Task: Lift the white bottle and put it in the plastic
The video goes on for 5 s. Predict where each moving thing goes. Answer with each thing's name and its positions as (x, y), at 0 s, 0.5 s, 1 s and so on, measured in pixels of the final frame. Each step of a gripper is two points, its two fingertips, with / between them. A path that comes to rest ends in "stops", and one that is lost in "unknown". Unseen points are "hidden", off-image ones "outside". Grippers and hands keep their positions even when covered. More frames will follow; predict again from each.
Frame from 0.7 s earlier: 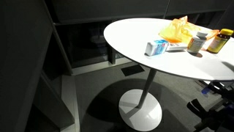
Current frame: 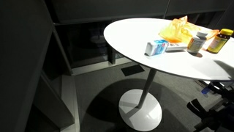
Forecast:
white pill bottle: (197, 43) (197, 43) (197, 43) (200, 39) (202, 35) (205, 30) (211, 11) (208, 13) (206, 16) (203, 23) (199, 30)
black robot gripper: outside outside (212, 18)/(213, 14) (210, 20)/(212, 16) (208, 22)/(211, 18) (207, 23)/(211, 19) (215, 3)/(218, 0) (211, 6)/(216, 3) (208, 9)/(213, 6) (204, 14)/(210, 11) (201, 18)/(208, 15)

